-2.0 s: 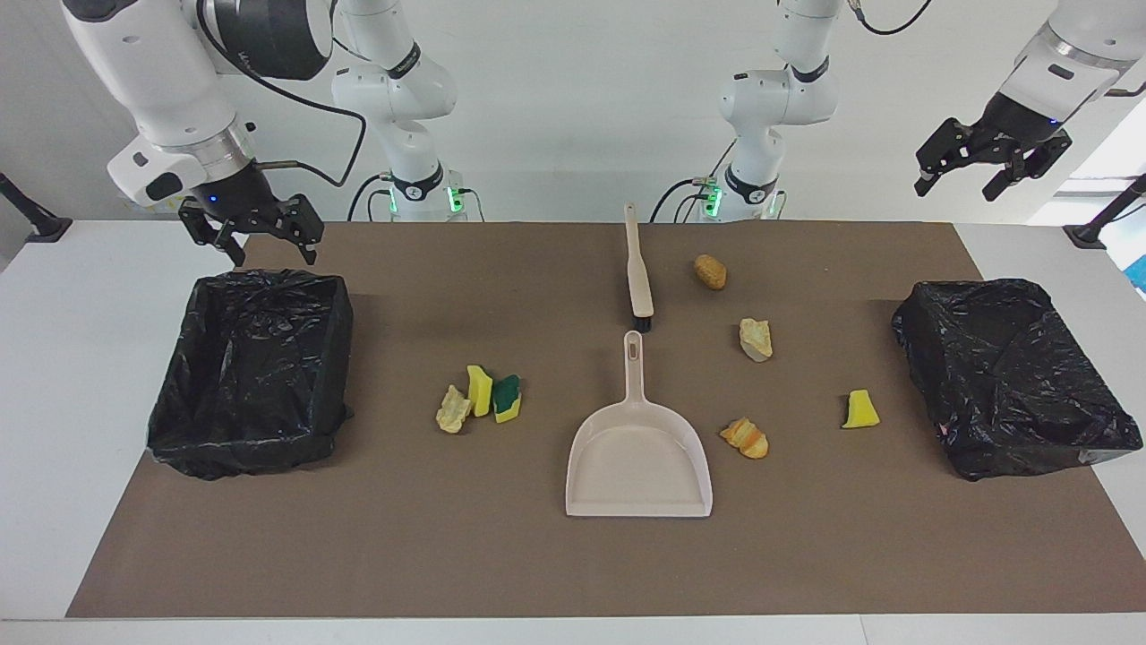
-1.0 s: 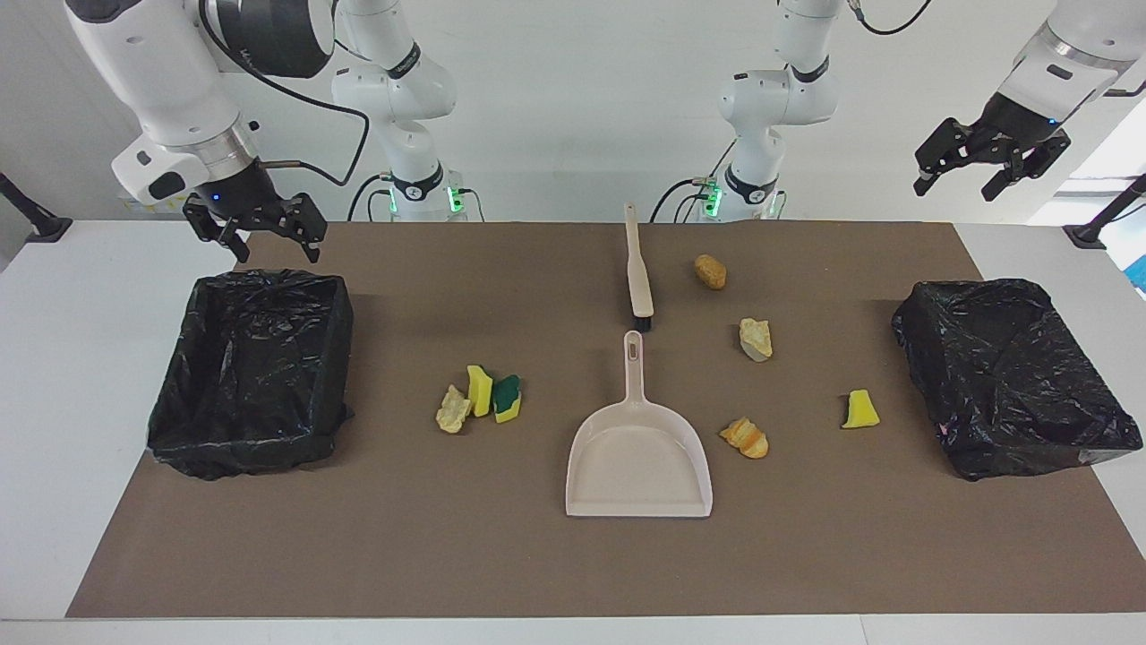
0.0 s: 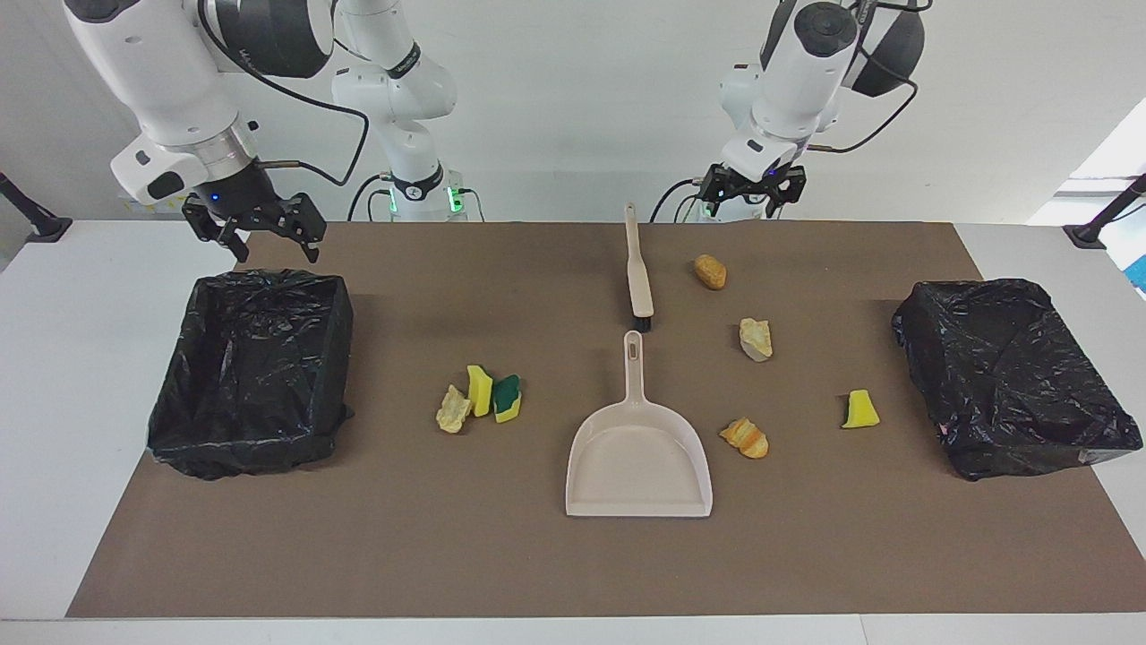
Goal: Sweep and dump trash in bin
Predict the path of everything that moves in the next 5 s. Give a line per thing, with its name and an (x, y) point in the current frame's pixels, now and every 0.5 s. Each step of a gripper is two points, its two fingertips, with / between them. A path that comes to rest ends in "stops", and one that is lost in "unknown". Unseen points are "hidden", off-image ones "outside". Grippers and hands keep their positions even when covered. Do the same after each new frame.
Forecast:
beige hand brush: (638, 276) (638, 276) (638, 276) (638, 276) (658, 274) (708, 240) (720, 226) (718, 240) (738, 277) (772, 319) (809, 347)
brown oval bread roll: (711, 271) (711, 271) (711, 271) (711, 271) (711, 271) (711, 271) (711, 271) (711, 272) (723, 293) (749, 333) (756, 340)
pale bread chunk: (756, 339) (756, 339) (756, 339) (756, 339) (756, 339) (756, 339) (756, 339) (756, 339) (759, 350) (765, 372) (766, 378)
robot's left gripper: (715, 213)/(767, 214) (660, 219)/(706, 221) (617, 236)/(659, 236) (622, 241)/(652, 241) (644, 237)/(656, 236) (682, 197)/(693, 193) (679, 197)/(686, 188) (667, 222)/(672, 213) (686, 265)/(688, 255) (727, 314)/(728, 303) (758, 329)/(762, 318)
robot's right gripper: (247, 258)/(312, 258) (250, 258)/(315, 258) (252, 259)/(317, 259) (254, 257)/(319, 257) (281, 259)/(347, 256) (392, 311)/(452, 308) (513, 339)/(569, 337) (589, 352)/(642, 354) (611, 362)/(653, 364) (614, 364)/(648, 364) (611, 374)/(628, 374)

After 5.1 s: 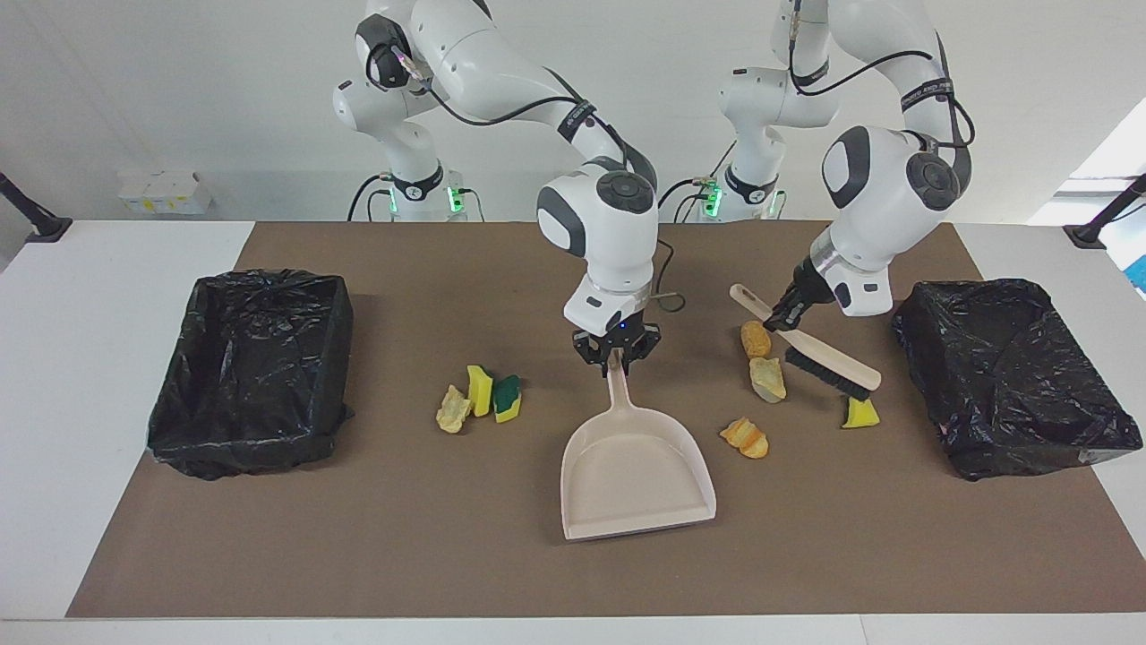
beige hand brush: (818, 353) (861, 369) (895, 369) (876, 367) (816, 355) (750, 341) (757, 314) (749, 286) (720, 274) (724, 292) (736, 318)
beige dustpan: (634, 464) (625, 422) (592, 383) (596, 385) (600, 385) (620, 385) (631, 383) stops
brown oval bread roll: (756, 339) (756, 339) (756, 339) (756, 339) (756, 339) (724, 323) (712, 310) (705, 301) (704, 305) (702, 315) (702, 320)
pale bread chunk: (766, 378) (766, 378) (766, 378) (766, 378) (766, 378) (714, 359) (714, 360) (716, 362) (716, 362) (714, 362) (706, 362)
yellow sponge wedge: (861, 410) (861, 410) (861, 410) (856, 410) (794, 395) (731, 381) (750, 360) (759, 340) (744, 330) (742, 341) (740, 358)
robot's left gripper: (770, 328)/(775, 319) (823, 329)/(835, 324) (868, 328)/(881, 326) (861, 323)/(874, 323) (806, 314)/(819, 315) (731, 302)/(743, 302) (738, 276)/(749, 272) (722, 255)/(731, 248) (674, 243)/(683, 236) (689, 281)/(695, 273) (697, 295)/(704, 288)
robot's right gripper: (605, 374)/(623, 373) (556, 348)/(571, 339) (506, 360)/(511, 344) (518, 379)/(518, 364) (521, 381)/(521, 366) (538, 389)/(537, 374) (556, 383)/(555, 368) (554, 383)/(554, 368) (554, 383)/(554, 368) (547, 386)/(547, 371) (545, 386)/(544, 371)

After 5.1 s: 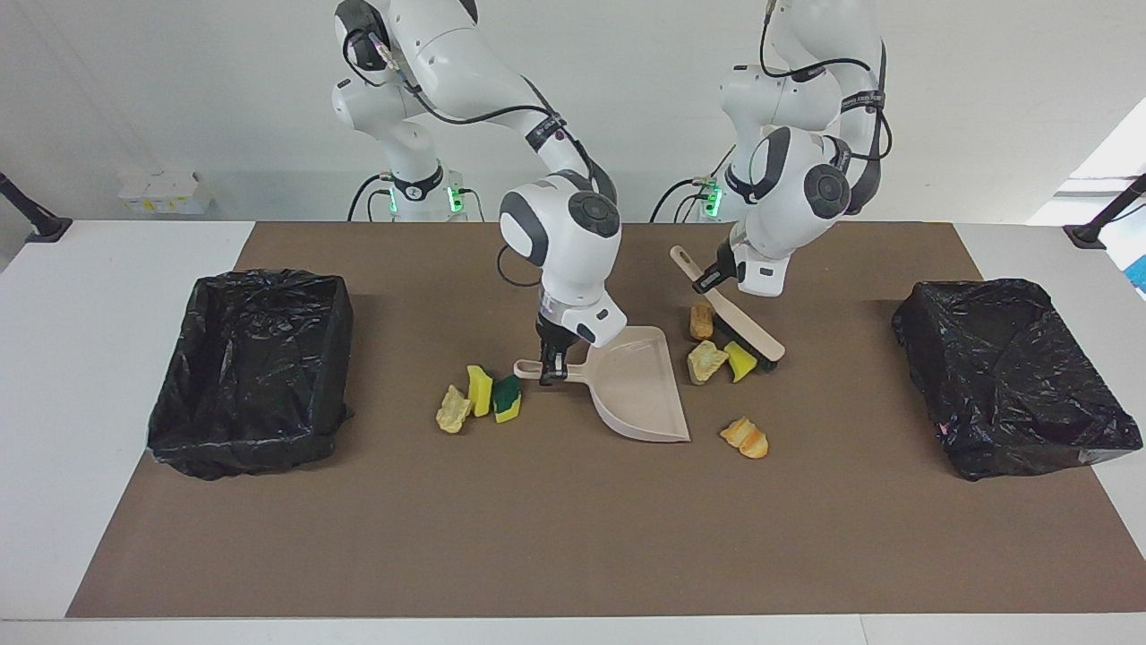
beige hand brush: (738, 321) (755, 299) (729, 280) (707, 297) (677, 311) (683, 319) (742, 344) (806, 393) (817, 429) (743, 410) (679, 372)
brown oval bread roll: (702, 321) (704, 321) (704, 321) (688, 326) (660, 337) (645, 343) (640, 346) (634, 348) stops
pale bread chunk: (705, 362) (705, 362) (705, 362) (683, 366) (643, 374) (622, 378) (619, 379) (610, 379) (602, 378) stops
yellow sponge wedge: (740, 360) (755, 353) (742, 335) (714, 361) (679, 392) (663, 407) (658, 409) (646, 411) (636, 412) stops
orange striped croissant piece: (745, 437) (745, 437) (745, 437) (745, 437) (745, 437) (745, 437) (745, 437) (745, 437) (745, 437) (712, 417) (655, 383)
robot's left gripper: (697, 292)/(705, 285) (716, 263)/(726, 257) (693, 246)/(703, 240) (684, 274)/(693, 268) (652, 278)/(664, 276) (649, 273)/(661, 271) (711, 291)/(724, 290) (798, 346)/(812, 346) (797, 386)/(810, 386) (741, 371)/(754, 374) (673, 323)/(685, 327)
robot's right gripper: (545, 385)/(544, 370) (549, 378)/(548, 364) (549, 377)/(547, 363) (549, 377)/(547, 363) (548, 378)/(546, 363) (548, 378)/(546, 364) (544, 379)/(543, 365) (531, 373)/(530, 359) (525, 365)/(526, 351) (525, 366)/(526, 352) (524, 378)/(525, 364)

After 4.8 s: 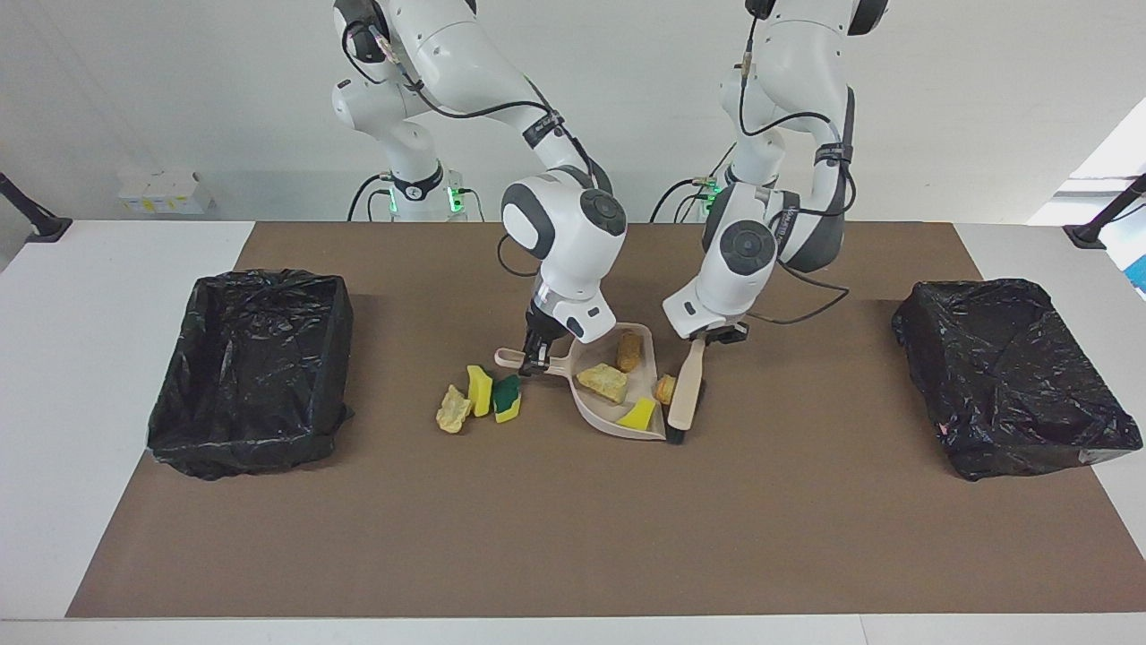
beige hand brush: (688, 378) (659, 359) (676, 350) (689, 336) (657, 296) (627, 259) stops
beige dustpan: (609, 378) (611, 380) (611, 375) (604, 366) (500, 347) (334, 349) (220, 342) (178, 327) (180, 312) (233, 320) (316, 355)
brown oval bread roll: (628, 351) (621, 344) (617, 340) (609, 330) (518, 307) (369, 309) (266, 308) (278, 318) (316, 326) (315, 326) hidden
pale bread chunk: (602, 382) (596, 380) (594, 378) (588, 371) (485, 351) (319, 348) (208, 340) (226, 342) (268, 341) (265, 337) hidden
yellow sponge wedge: (638, 416) (623, 409) (624, 404) (622, 395) (514, 381) (337, 386) (223, 383) (217, 377) (242, 372) stops
orange striped croissant piece: (666, 389) (632, 369) (635, 365) (633, 357) (537, 339) (377, 345) (266, 346) (270, 356) (298, 368) (295, 371) hidden
robot's left gripper: (691, 337)/(704, 341) (666, 316)/(679, 320) (669, 317)/(683, 317) (676, 293)/(688, 292) (648, 253)/(661, 252) (606, 222)/(618, 221) (606, 221)/(617, 219) (605, 221)/(618, 220) (595, 230)/(632, 227) (643, 260)/(687, 254) (723, 254)/(775, 252)
robot's right gripper: (525, 375)/(525, 361) (525, 379)/(525, 365) (521, 385)/(521, 371) (511, 381)/(510, 366) (412, 354)/(414, 338) (215, 333)/(225, 316) (63, 304)/(77, 288) (42, 287)/(55, 271) (28, 262)/(38, 245) (107, 289)/(117, 273) (201, 314)/(216, 300)

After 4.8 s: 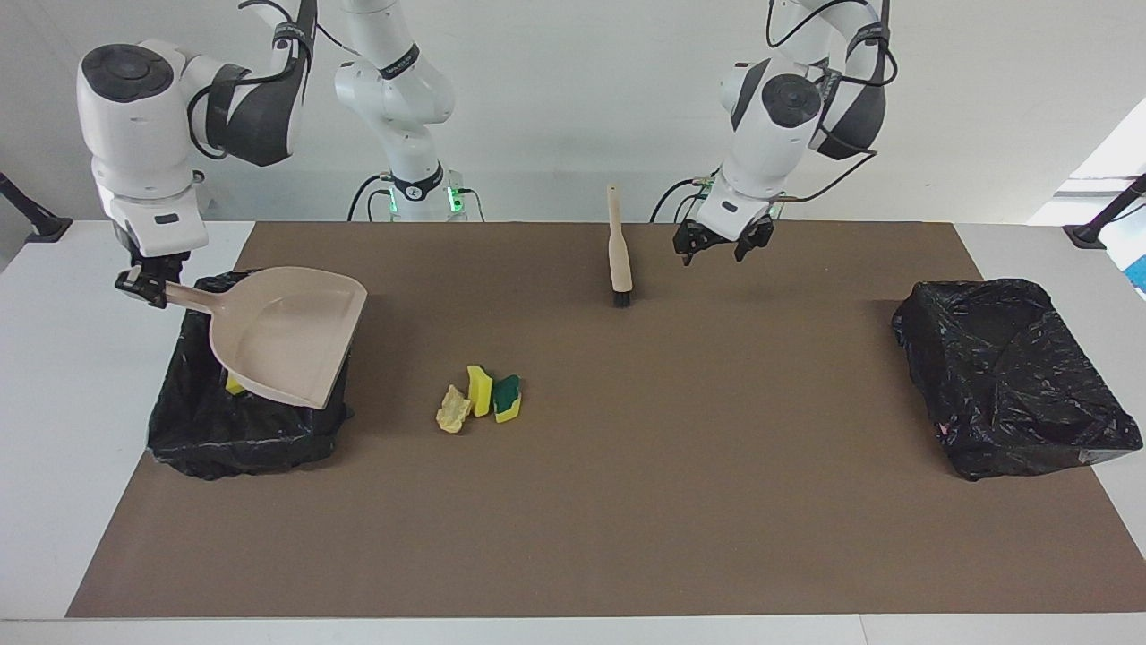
beige dustpan: (279, 331) (357, 382) (452, 412) (564, 413) (631, 422) (639, 439) stops
robot's left gripper: (687, 262)/(735, 258) (768, 232)/(824, 232) (865, 192)/(927, 195) (875, 203)/(939, 206) (875, 200)/(940, 204) (874, 199)/(940, 204) (874, 199)/(939, 203) (874, 198)/(939, 202) (870, 213)/(938, 218) (770, 282)/(835, 294) (689, 328)/(747, 338)
robot's right gripper: (158, 305)/(169, 289) (273, 320)/(292, 309) (405, 329)/(424, 324) (541, 322)/(558, 320) (624, 343)/(640, 343) (632, 359)/(659, 360) (613, 332)/(663, 332) (594, 279)/(642, 278) (593, 231)/(636, 228) (594, 218)/(629, 217) (599, 217)/(628, 216)

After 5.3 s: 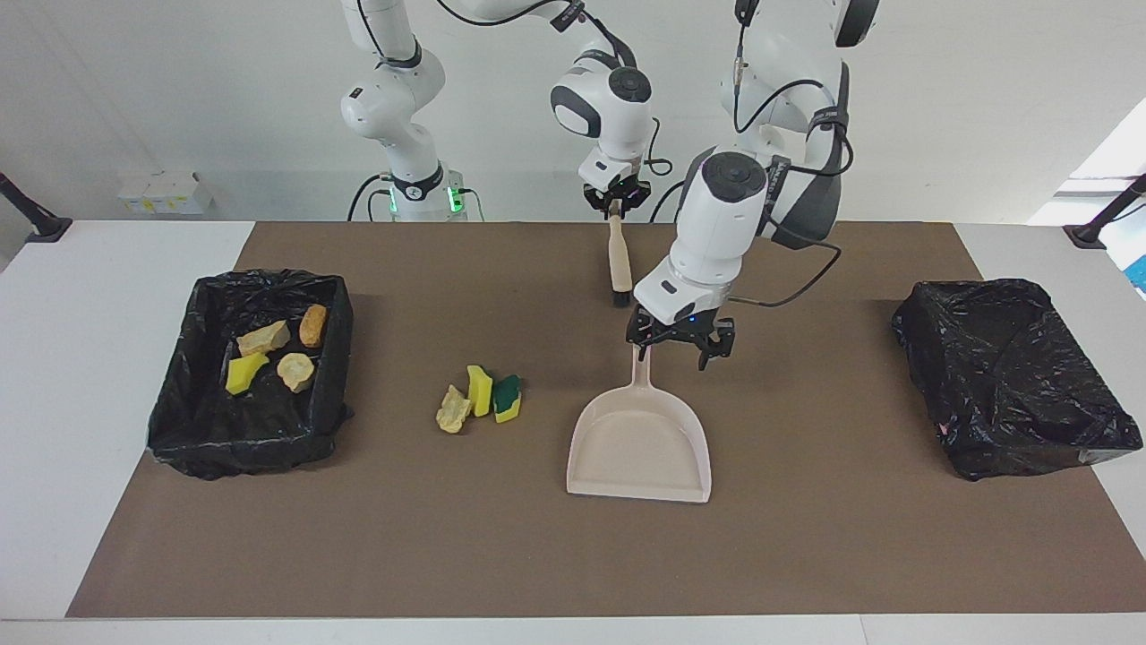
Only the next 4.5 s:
beige hand brush: (620, 256) (597, 264) (540, 283) (461, 318) (413, 355) (418, 381) (448, 382) (475, 372) (461, 371) (474, 364)
beige dustpan: (639, 439) (639, 439) (639, 439) (639, 439) (640, 441) (645, 440) (657, 422) (652, 406) (641, 378) (636, 366)
pale bread chunk: (453, 410) (453, 410) (453, 410) (453, 410) (453, 410) (454, 409) (464, 404) (491, 395) (486, 391) (501, 387)
yellow sponge piece: (480, 389) (480, 389) (480, 389) (480, 389) (480, 389) (480, 389) (487, 387) (513, 381) (516, 379) (527, 375)
green and yellow sponge piece: (507, 398) (507, 398) (507, 398) (507, 398) (507, 398) (507, 398) (513, 396) (540, 388) (543, 387) (552, 384)
robot's left gripper: (644, 358)/(699, 366) (618, 362)/(668, 369) (620, 366)/(667, 371) (624, 368)/(662, 372) (631, 370)/(653, 372) (647, 370)/(664, 373) (695, 359)/(710, 368) (703, 356)/(714, 367) (696, 333)/(704, 345) (692, 326)/(699, 338)
robot's right gripper: (606, 217)/(623, 217) (605, 222)/(617, 222) (550, 233)/(563, 233) (451, 266)/(464, 266) (394, 306)/(408, 305) (403, 334)/(417, 332) (424, 336)/(438, 334) (465, 325)/(478, 324) (449, 322)/(462, 322) (460, 316)/(472, 316)

